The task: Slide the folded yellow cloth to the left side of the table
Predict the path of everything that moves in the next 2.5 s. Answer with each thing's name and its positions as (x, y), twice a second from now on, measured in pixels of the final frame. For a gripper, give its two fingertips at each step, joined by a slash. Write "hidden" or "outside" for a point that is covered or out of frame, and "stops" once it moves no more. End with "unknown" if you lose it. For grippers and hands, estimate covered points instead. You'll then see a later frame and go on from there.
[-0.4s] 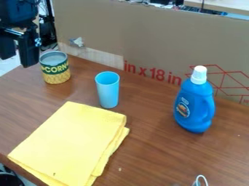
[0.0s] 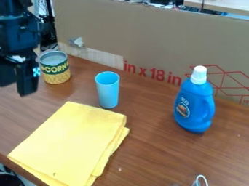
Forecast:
folded yellow cloth: (70, 143) (70, 143) (70, 143) (62, 139) (48, 133) (27, 121)
black robot gripper: (7, 85)/(26, 94) (23, 115)/(41, 126) (39, 139)/(57, 152) (40, 145)/(58, 158) (28, 143)/(46, 155) (8, 134)/(28, 142)

